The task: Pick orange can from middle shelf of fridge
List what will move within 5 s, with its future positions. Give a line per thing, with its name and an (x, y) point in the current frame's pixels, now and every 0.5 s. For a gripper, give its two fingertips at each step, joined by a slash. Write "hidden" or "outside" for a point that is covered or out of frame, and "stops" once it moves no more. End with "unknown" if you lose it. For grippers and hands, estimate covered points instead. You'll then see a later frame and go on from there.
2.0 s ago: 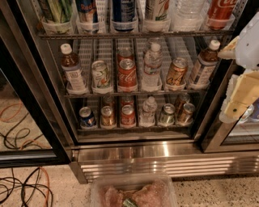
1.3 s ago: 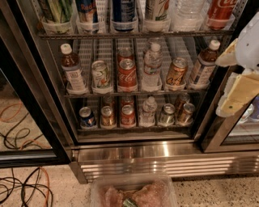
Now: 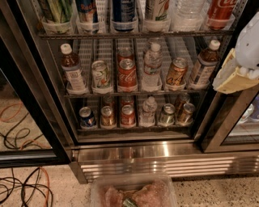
robot gripper with yellow fingers: (214, 83)/(215, 89) (214, 83)/(215, 88) (214, 82)/(215, 88) (215, 75)/(216, 92) (218, 55)/(219, 105) (219, 48)/(219, 108) (214, 65)/(213, 94) (216, 54)/(216, 104) (219, 44)/(219, 112) (221, 42)/(220, 113) (222, 44)/(221, 116)

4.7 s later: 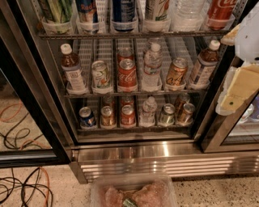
robot gripper with yellow fingers: (221, 42)/(220, 112) (223, 45)/(221, 117) (221, 51)/(222, 126) (218, 58)/(223, 134) (216, 62)/(223, 141) (214, 66)/(224, 146) (212, 69)/(225, 151) (198, 67)/(213, 152) (188, 66)/(204, 152) (180, 65)/(197, 152) (176, 64)/(194, 152)

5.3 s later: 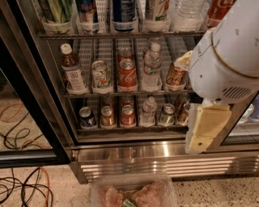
robot gripper with yellow fingers: (175, 64)/(193, 152) (176, 80)/(200, 160) (178, 95)/(205, 165) (178, 92)/(202, 162) (177, 90)/(199, 158) (177, 89)/(196, 157) (176, 91)/(195, 160) (174, 96)/(192, 165) (172, 102)/(187, 168) (169, 107)/(181, 172) (165, 112)/(175, 174)

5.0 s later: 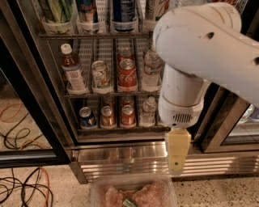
robot gripper with yellow fingers: (165, 112)/(175, 174) (160, 114)/(169, 175) (153, 113)/(160, 173) (176, 106)/(182, 164) (200, 98)/(204, 154) (198, 101)/(201, 156) (196, 104)/(198, 159) (193, 106)/(196, 161) (190, 112)/(192, 154) (186, 119)/(188, 146) (187, 111)/(190, 154)

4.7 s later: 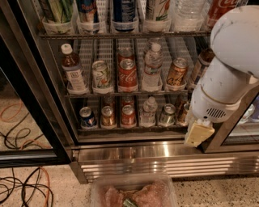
robot gripper with yellow fingers: (186, 120)/(188, 145) (187, 107)/(191, 158) (187, 103)/(192, 162) (185, 114)/(188, 150) (184, 121)/(186, 143) (184, 125)/(185, 139) (183, 130)/(184, 135) (180, 134)/(181, 138) (179, 139)/(180, 143) (178, 144)/(179, 149) (176, 148)/(176, 153)

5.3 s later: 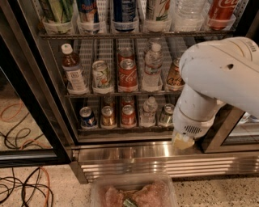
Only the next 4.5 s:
robot gripper with yellow fingers: (172, 141)/(173, 146) (171, 131)/(172, 136) (172, 125)/(172, 129) (177, 122)/(178, 126) (181, 118)/(182, 121) (181, 118)/(182, 121) (184, 117)/(185, 120) (184, 110)/(186, 136) (185, 107)/(187, 141) (182, 115)/(184, 132)

